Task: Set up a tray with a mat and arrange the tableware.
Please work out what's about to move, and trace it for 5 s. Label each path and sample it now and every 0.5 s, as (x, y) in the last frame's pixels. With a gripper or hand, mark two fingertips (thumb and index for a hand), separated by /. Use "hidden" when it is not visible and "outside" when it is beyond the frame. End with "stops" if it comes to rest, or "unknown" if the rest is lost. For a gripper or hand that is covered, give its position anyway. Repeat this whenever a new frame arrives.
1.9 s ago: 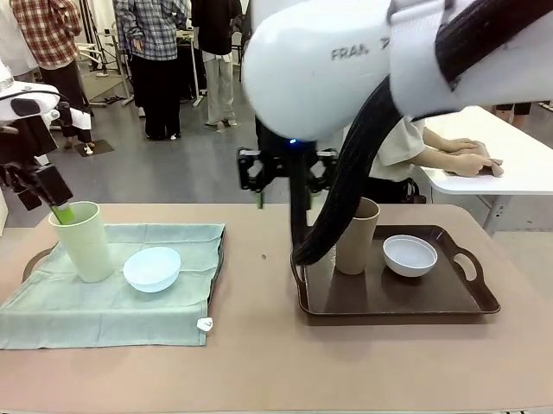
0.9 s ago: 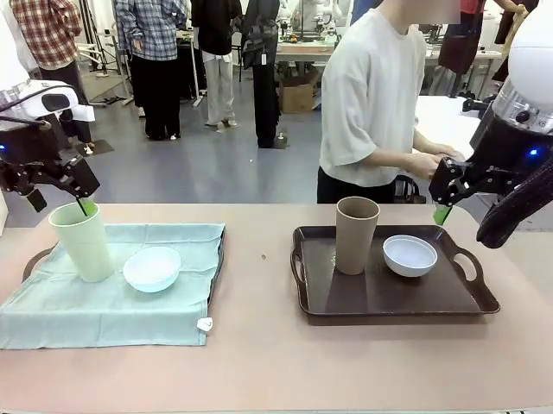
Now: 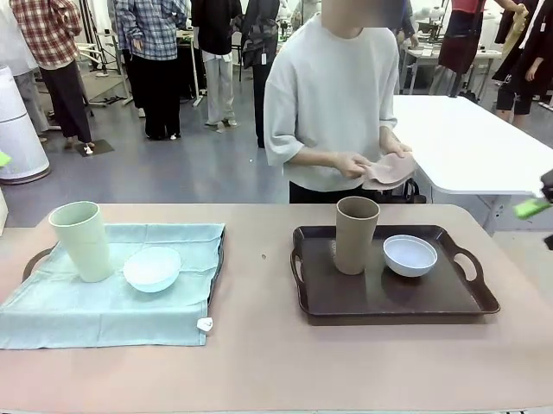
beige-pink cloth mat: (386, 172) (358, 176) (357, 182) (356, 182) (359, 180) (366, 180) (367, 180) (350, 176) (332, 169) (325, 160) (325, 162)
hand on the left: (370, 163)/(365, 171) (332, 167)/(324, 174) (326, 169)/(318, 175) (324, 169)/(316, 174) (325, 167)/(318, 173) (331, 166)/(325, 172) (333, 165)/(326, 171) (320, 155)/(314, 161) (311, 141)/(310, 146) (319, 131)/(325, 130) (324, 131)/(334, 130)
hand on the right: (402, 155)/(410, 153) (381, 162)/(390, 162) (384, 171)/(393, 172) (385, 173)/(395, 174) (388, 168)/(398, 168) (395, 166)/(405, 167) (397, 167)/(407, 168) (378, 171)/(387, 173) (358, 166)/(366, 171) (350, 145)/(358, 153) (345, 137)/(346, 145)
robot's left gripper: (0, 167)/outside outside outside outside outside outside outside outside outside outside (34, 117)/(34, 136)
robot's right gripper: (551, 246)/(524, 216) outside outside outside outside outside outside outside outside outside outside

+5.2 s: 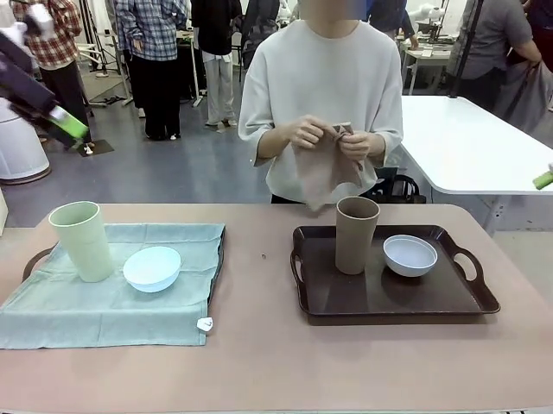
beige-pink cloth mat: (327, 165) (350, 168) (343, 166) (342, 165) (347, 166) (357, 168) (358, 166) (344, 158) (343, 158) (348, 159) (339, 158)
hand on the left: (326, 133)/(336, 134) (341, 136)/(346, 143) (338, 131)/(342, 143) (340, 131)/(345, 141) (331, 124)/(337, 132) (314, 112)/(319, 120) (314, 103)/(319, 108) (339, 97)/(345, 96) (339, 107)/(347, 109) (324, 110)/(329, 115) (322, 99)/(325, 103)
hand on the right: (343, 138)/(340, 144) (364, 136)/(365, 144) (353, 133)/(352, 140) (351, 131)/(353, 137) (375, 135)/(378, 141) (413, 144)/(418, 148) (420, 140)/(425, 144) (382, 116)/(382, 124) (366, 105)/(363, 113) (381, 111)/(377, 118) (382, 113)/(379, 120)
robot's left gripper: (85, 138)/(81, 147) (166, 201)/(160, 187) (199, 235)/(193, 213) (194, 233)/(189, 212) (226, 229)/(225, 203) (290, 236)/(292, 206) (316, 235)/(313, 211) (323, 232)/(322, 210) (322, 233)/(322, 211) (322, 233)/(324, 209) (322, 246)/(327, 219)
robot's right gripper: outside/(534, 188) (516, 241)/(478, 219) (512, 247)/(475, 225) (510, 247)/(472, 225) (487, 244)/(451, 224) (471, 234)/(434, 224) (469, 232)/(433, 222) (467, 230)/(431, 220) (467, 230)/(431, 220) (467, 231)/(431, 221) (464, 243)/(429, 234)

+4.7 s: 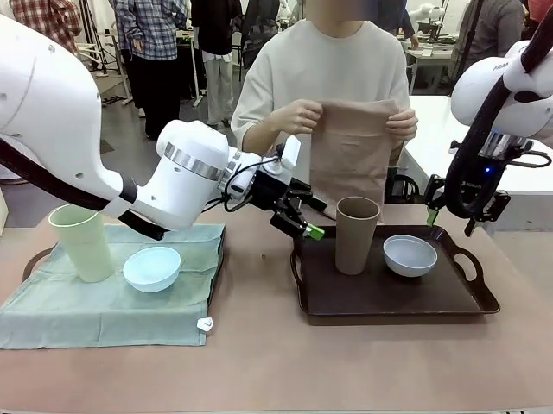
tall brown cup: (355, 235) (355, 235) (355, 235) (356, 235) (358, 235) (358, 235) (358, 233) (359, 231) (363, 217) (366, 178) (365, 163)
pale grey bowl: (410, 255) (410, 255) (410, 255) (410, 255) (410, 255) (409, 255) (408, 256) (408, 257) (414, 245) (442, 207) (456, 192)
beige-pink cloth mat: (350, 159) (331, 157) (338, 162) (335, 162) (341, 165) (345, 170) (344, 152) (343, 133) (344, 124) (366, 149) (385, 202)
hand on the left: (319, 107)/(321, 111) (324, 94)/(327, 98) (335, 103)/(340, 108) (337, 107)/(341, 113) (331, 117)/(334, 124) (307, 120)/(307, 126) (290, 94)/(292, 99) (272, 67)/(276, 71) (263, 56)/(270, 60) (280, 107)/(286, 112) (299, 187)/(298, 196)
hand on the right: (391, 116)/(387, 123) (376, 110)/(373, 118) (347, 105)/(343, 114) (349, 109)/(345, 118) (357, 121)/(354, 128) (386, 124)/(383, 131) (403, 95)/(399, 102) (420, 66)/(416, 74) (433, 51)/(429, 60) (460, 97)/(457, 106) (488, 181)/(487, 190)
robot's left gripper: (322, 236)/(326, 210) (325, 246)/(329, 220) (337, 247)/(338, 223) (345, 251)/(345, 226) (346, 254)/(347, 229) (353, 259)/(354, 234) (357, 252)/(357, 244) (355, 254)/(355, 239) (360, 248)/(360, 228) (363, 204)/(361, 182) (359, 197)/(357, 172)
robot's right gripper: (466, 235)/(430, 225) (462, 248)/(427, 239) (458, 253)/(423, 245) (453, 258)/(419, 251) (451, 261)/(417, 255) (446, 261)/(419, 256) (439, 263)/(423, 260) (431, 262)/(430, 262) (435, 255)/(433, 254) (478, 205)/(476, 205) (489, 194)/(487, 194)

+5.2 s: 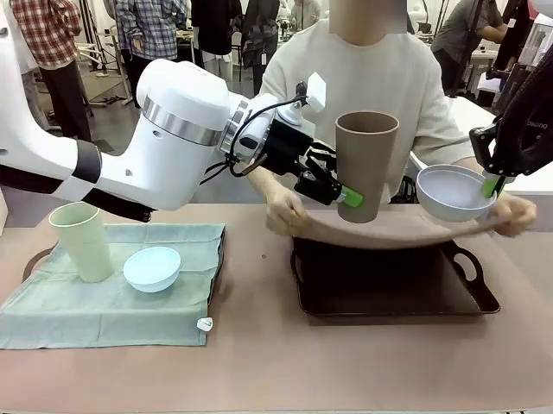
tall brown cup: (365, 165) (366, 162) (366, 162) (366, 162) (366, 162) (358, 170) (340, 206) (341, 216) (345, 223) (350, 229) (351, 238)
pale grey bowl: (456, 192) (455, 193) (455, 193) (455, 193) (455, 193) (454, 200) (441, 229) (438, 234) (434, 239) (426, 246) (420, 253)
beige-pink cloth mat: (389, 227) (394, 264) (394, 286) stops
hand on the left: (305, 220)/(300, 229) (304, 270)/(303, 278) (291, 256)/(290, 266) (294, 220)/(289, 229) (286, 198)/(280, 204) (270, 202)/(266, 208) (276, 197)/(272, 207) (274, 196)/(269, 206) (266, 195)/(261, 205) (255, 195)/(251, 205) (254, 195)/(251, 205)
hand on the right: (496, 218)/(496, 227) (522, 268)/(522, 277) (487, 254)/(494, 266) (426, 216)/(436, 221) (393, 190)/(398, 196) (380, 200)/(384, 207) (393, 203)/(397, 210) (388, 203)/(391, 210) (376, 201)/(379, 209) (360, 198)/(362, 207) (356, 198)/(359, 207)
robot's left gripper: (359, 201)/(357, 176) (361, 198)/(358, 174) (361, 198)/(359, 174) (361, 198)/(359, 174) (361, 198)/(359, 174) (353, 204)/(351, 181) (337, 237)/(337, 214) (340, 253)/(341, 230) (341, 253)/(342, 230) (350, 257)/(351, 233) (346, 264)/(348, 241)
robot's right gripper: (489, 196)/(487, 196) (489, 196)/(487, 196) (489, 196)/(487, 196) (489, 196)/(487, 196) (489, 196)/(487, 196) (486, 204)/(484, 203) (469, 234)/(467, 233) (462, 243)/(461, 242) (461, 244)/(459, 243) (450, 248)/(449, 247) (443, 257)/(441, 257)

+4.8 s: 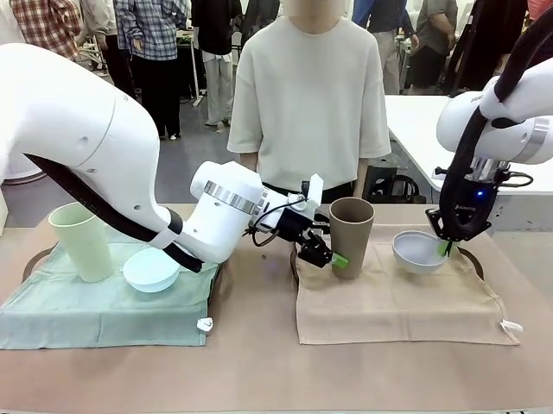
robot's left gripper: (347, 263)/(348, 239) (347, 267)/(350, 242) (343, 265)/(346, 237) (322, 264)/(323, 241) (280, 251)/(278, 225) (277, 222)/(265, 195) (277, 222)/(265, 195) (279, 217)/(264, 191) (270, 204)/(238, 186) (264, 209)/(224, 195) (266, 211)/(227, 196)
robot's right gripper: (445, 254)/(443, 254) (449, 257)/(438, 255) (469, 249)/(433, 245) (480, 241)/(443, 238) (496, 235)/(451, 233) stops

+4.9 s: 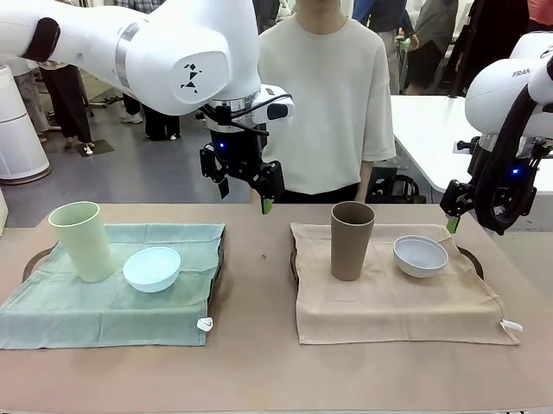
robot's left gripper: (265, 211)/(227, 197) (263, 207)/(224, 195) (162, 179)/(124, 177) (166, 183)/(128, 180) (126, 162)/(91, 163) (40, 141)/(17, 159) outside outside outside outside outside
robot's right gripper: (497, 234)/(452, 232) (502, 231)/(457, 228) outside/(511, 221) outside/(511, 221) outside outside outside outside outside outside outside

